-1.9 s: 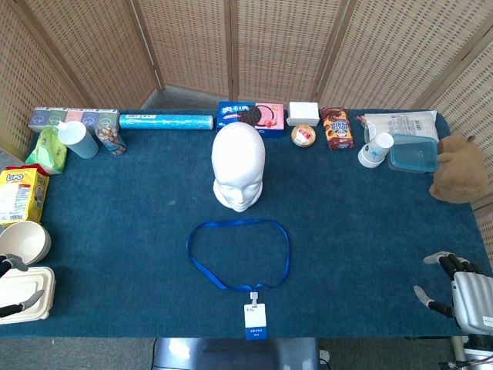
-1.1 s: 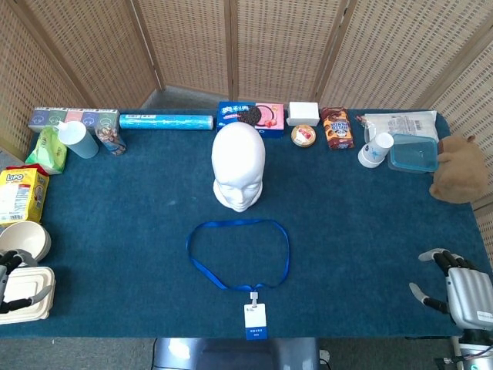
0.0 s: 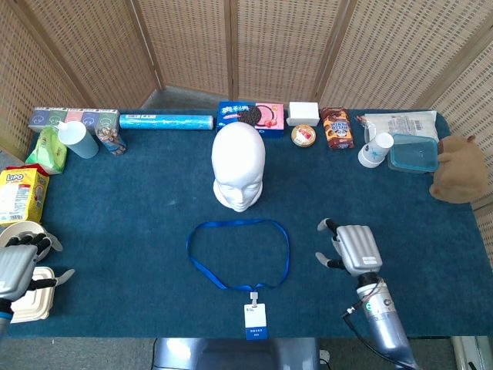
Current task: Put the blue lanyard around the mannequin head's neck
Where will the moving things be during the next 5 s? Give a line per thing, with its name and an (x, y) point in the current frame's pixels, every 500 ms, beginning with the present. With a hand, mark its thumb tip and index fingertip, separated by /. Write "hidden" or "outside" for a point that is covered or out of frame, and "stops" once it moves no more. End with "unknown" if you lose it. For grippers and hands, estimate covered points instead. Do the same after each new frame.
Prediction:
left hand: (74, 270)/(62, 250) (75, 261)/(62, 240) (75, 259)/(63, 238) (74, 261)/(62, 240) (74, 262)/(62, 241) (75, 263)/(63, 242) (76, 263)/(64, 243) (74, 263)/(62, 243) (73, 264)/(61, 244) (72, 264)/(60, 244) (85, 255)/(75, 236)
right hand: (317, 253)/(318, 229) (288, 250)/(291, 232) (278, 244)/(282, 230) (282, 243)/(287, 229) (283, 240)/(287, 228) (285, 239)/(289, 229) (285, 237)/(289, 230) (282, 237)/(286, 231) (283, 236)/(285, 232) stops

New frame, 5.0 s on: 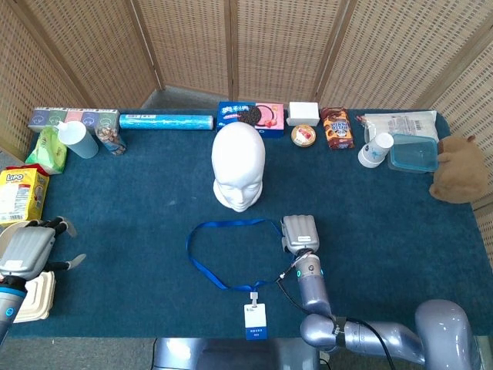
left hand: (85, 255)/(75, 236) (131, 249)/(121, 233) (164, 243)/(154, 233) (184, 240)/(174, 232) (195, 238)/(185, 232) (198, 238)/(189, 233) (200, 238)/(192, 234) (198, 236)/(192, 234) (197, 234)/(192, 234) (196, 233)/(191, 233) (192, 231)/(189, 230)

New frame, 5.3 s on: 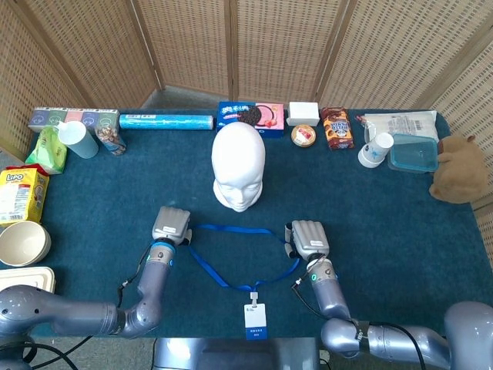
blue lanyard with badge: (245, 274) (244, 272) (239, 266) (228, 241) (225, 214) (228, 193) (231, 178) (234, 169) (236, 165) stops
left hand: (190, 230)/(187, 229) (188, 225)/(184, 222) (182, 218)/(176, 217) (163, 202)/(157, 201) (157, 182)/(151, 182) (164, 163)/(158, 163) (168, 145)/(162, 145) (172, 134)/(165, 135) (174, 129)/(166, 132) (177, 130)/(170, 133) (181, 130)/(175, 134)
right hand: (286, 244)/(287, 240) (286, 242)/(288, 239) (284, 244)/(286, 240) (284, 238)/(285, 234) (285, 217)/(286, 213) (283, 184)/(284, 179) (283, 155)/(284, 150) (287, 136)/(288, 132) (293, 125)/(295, 121) (295, 121)/(297, 117) (289, 121)/(291, 117)

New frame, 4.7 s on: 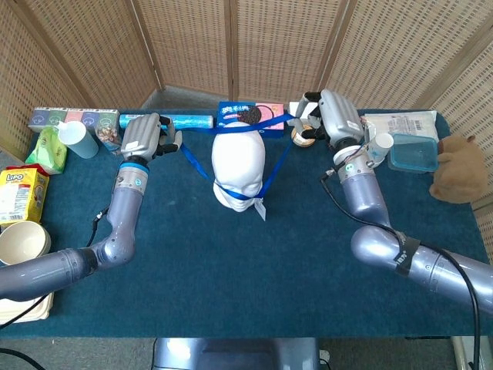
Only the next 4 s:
blue lanyard with badge: (239, 163) (237, 162) (240, 161) (243, 171) (245, 188) stops
left hand: (180, 132)/(173, 135) (183, 129)/(176, 133) (187, 137)/(180, 137) (191, 147)/(181, 130) (184, 157)/(169, 118) (137, 186)/(123, 145) (85, 239)/(73, 202) (60, 281)/(48, 246) (49, 304)/(36, 271)
right hand: (294, 120)/(297, 116) (286, 121)/(287, 117) (288, 121)/(291, 115) (287, 120)/(292, 109) (289, 114)/(296, 101) (330, 149)/(334, 132) (367, 213)/(370, 195) (396, 253)/(400, 236) (412, 273)/(418, 257)

